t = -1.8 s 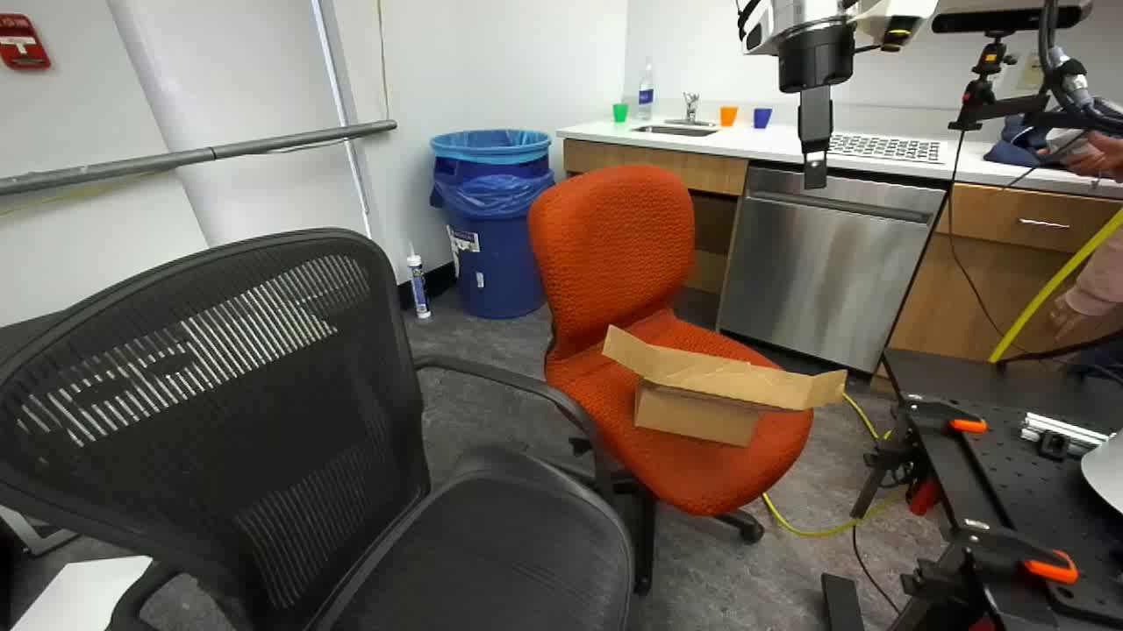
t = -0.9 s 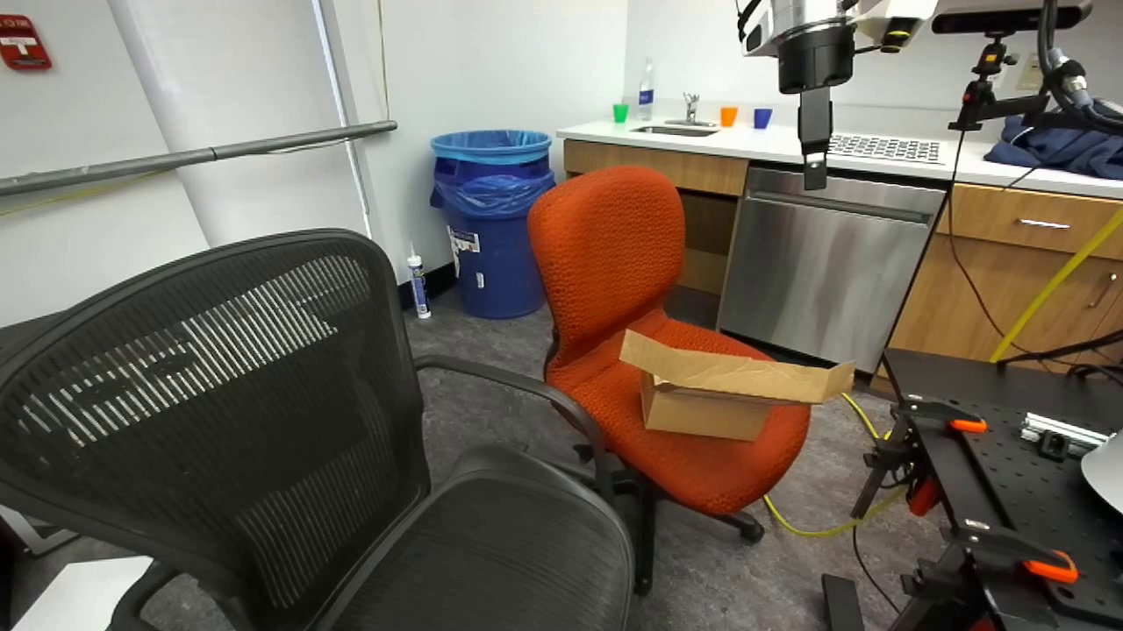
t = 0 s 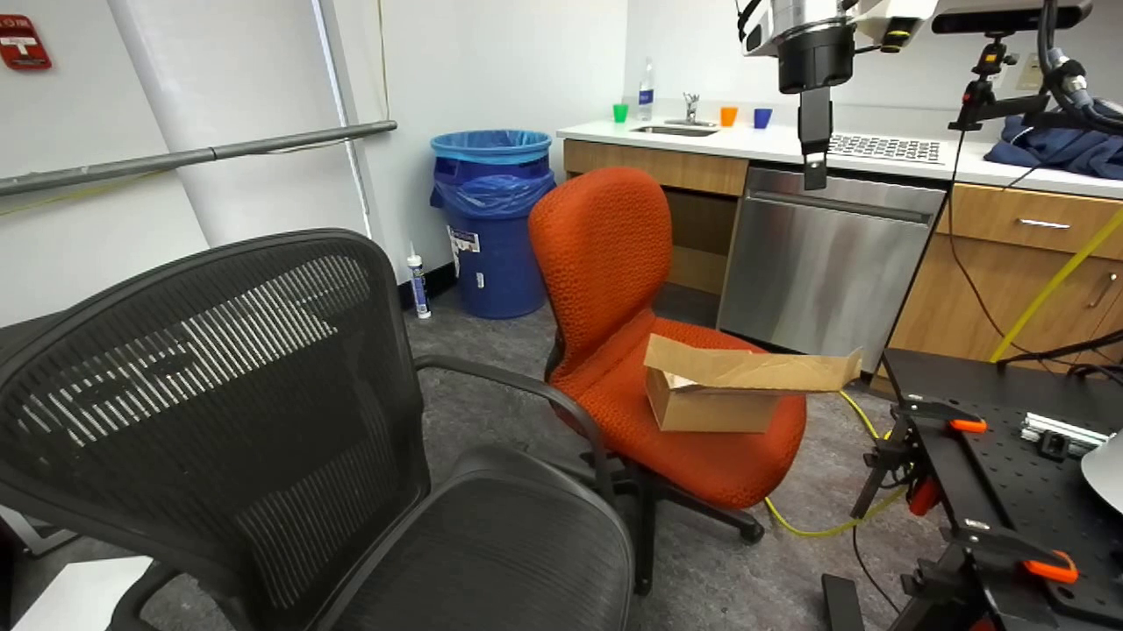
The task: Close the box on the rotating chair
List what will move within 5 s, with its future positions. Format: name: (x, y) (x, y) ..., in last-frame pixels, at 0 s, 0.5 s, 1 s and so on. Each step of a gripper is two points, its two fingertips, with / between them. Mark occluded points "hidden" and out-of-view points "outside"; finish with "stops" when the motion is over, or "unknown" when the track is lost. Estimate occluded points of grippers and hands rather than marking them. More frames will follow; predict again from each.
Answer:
brown cardboard box: (739, 384) (744, 381) (745, 378) (749, 374) (751, 369) (752, 363) (751, 356) (751, 346) (747, 335) (742, 326) (733, 318)
gripper: (816, 186)/(816, 189) (816, 186)/(816, 190) (815, 189)/(818, 193) (807, 194)/(805, 191) (793, 190)/(787, 191) (796, 181)/(771, 188) (840, 219)/(806, 224) (847, 219)/(809, 220) (843, 213)/(805, 204) (817, 217)/(780, 210) (784, 221)/(749, 215)

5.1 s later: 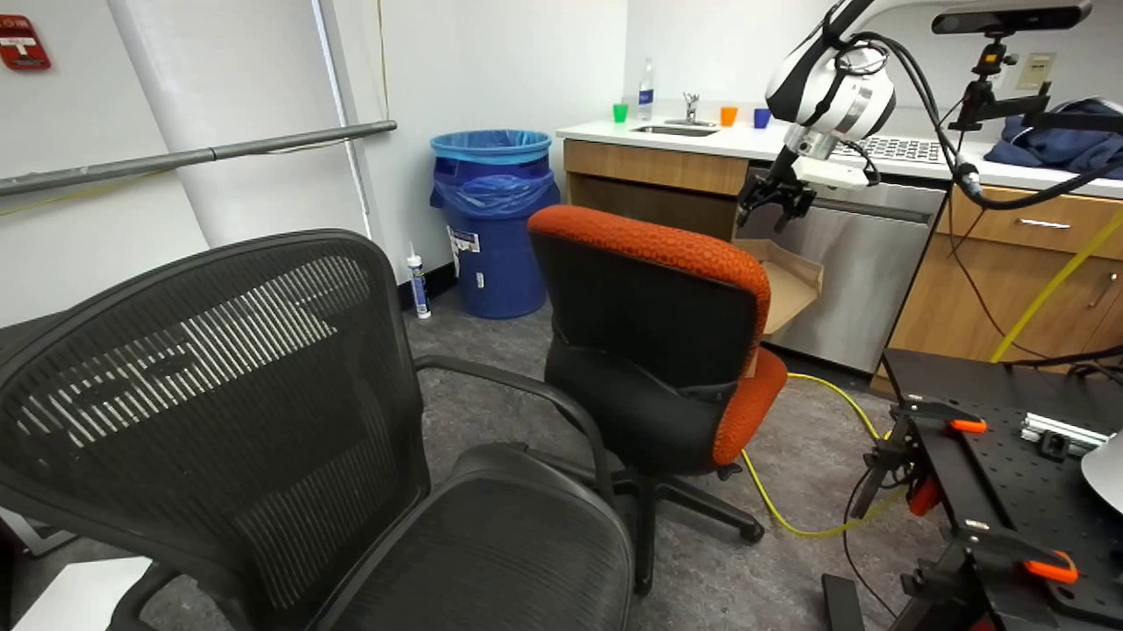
brown cardboard box: (730, 315) (720, 309) (708, 305) (700, 303) (706, 305) (726, 313) (742, 326) (750, 338) (752, 348) (753, 357) (753, 361)
gripper: (776, 230)/(741, 224) (761, 239)/(725, 238) (749, 227)/(714, 235) (769, 240)/(734, 253) (768, 237)/(735, 251) (737, 231)/(707, 248) (738, 234)/(709, 253) (749, 247)/(720, 267) (774, 274)/(746, 296) (804, 304)/(777, 327) (811, 308)/(784, 331)

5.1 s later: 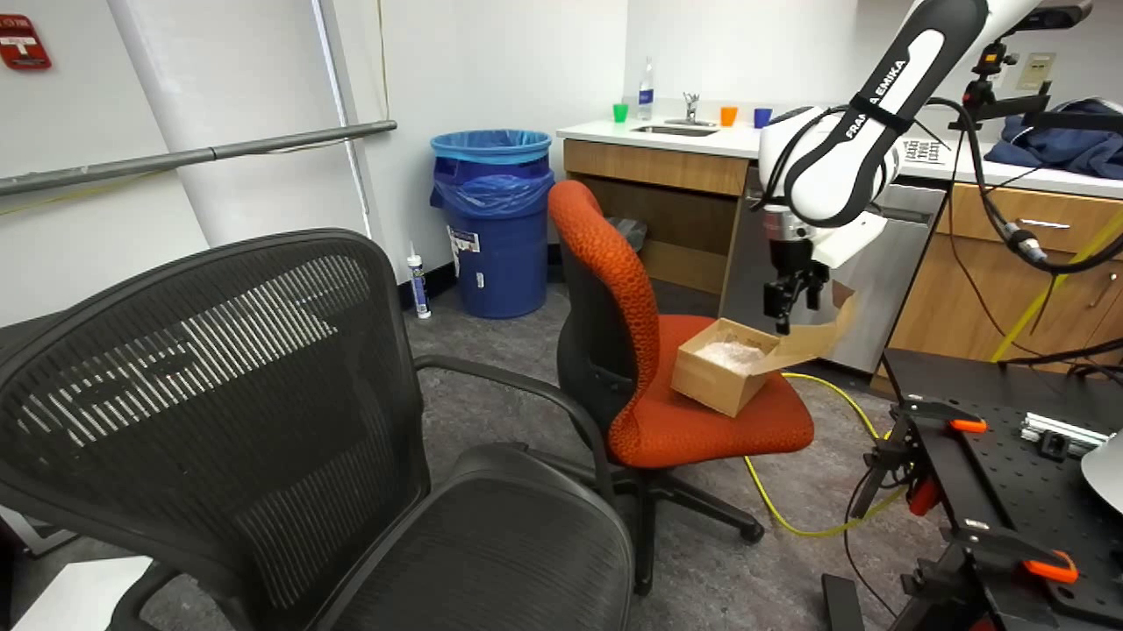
brown cardboard box: (753, 361) (753, 361) (753, 359) (753, 356) (753, 353) (752, 351) (751, 347) (751, 343) (751, 339) stops
gripper: (811, 307)/(784, 331) (812, 308)/(785, 331) (812, 309)/(786, 331) (813, 308)/(785, 331) (819, 310)/(793, 335) (818, 313)/(795, 335) (808, 323)/(799, 331) (796, 319)/(786, 328) (779, 280)/(763, 305) (734, 200)/(723, 231) (731, 186)/(722, 217)

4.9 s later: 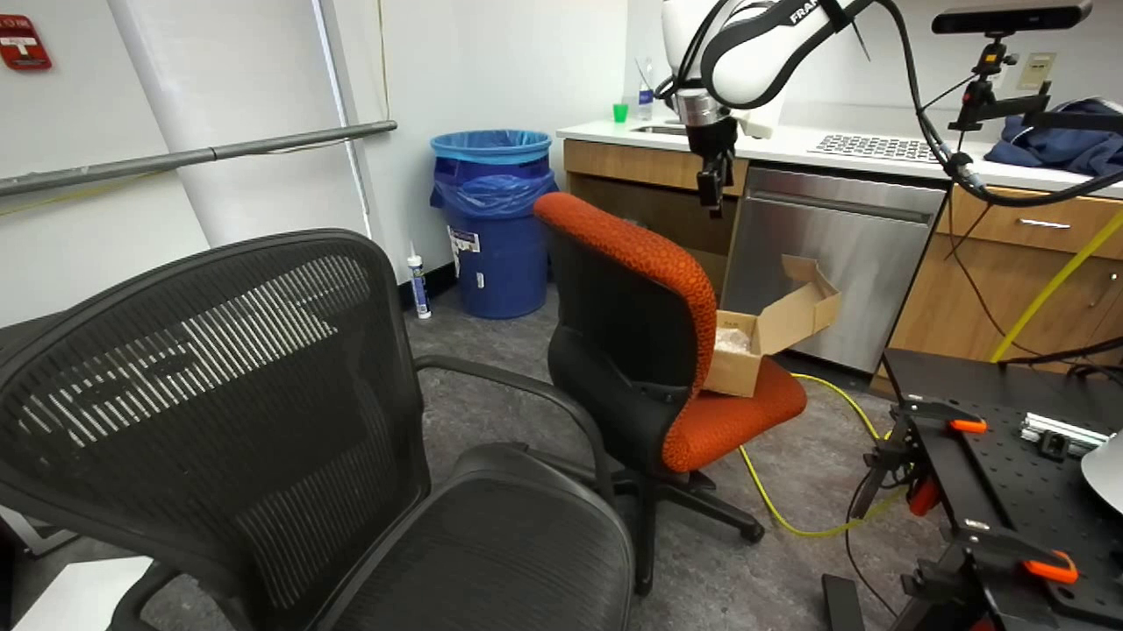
gripper: (727, 183)/(717, 214) (743, 203)/(735, 235) (751, 221)/(744, 252) (714, 235)/(719, 266) (684, 214)/(693, 244) (664, 201)/(671, 232) (687, 208)/(692, 239) (699, 214)/(704, 244) (713, 223)/(718, 251) (699, 207)/(712, 236) (652, 185)/(670, 217)

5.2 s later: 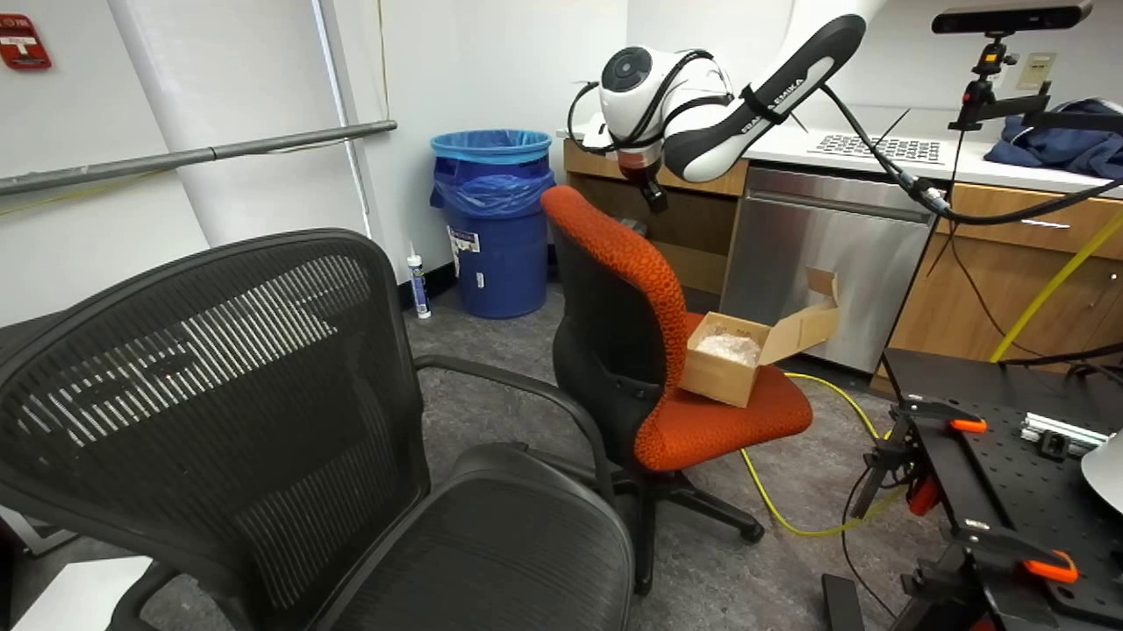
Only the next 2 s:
gripper: (633, 176)/(653, 208) (625, 173)/(644, 207) (655, 201)/(672, 233) (670, 212)/(690, 239) (688, 210)/(714, 233)

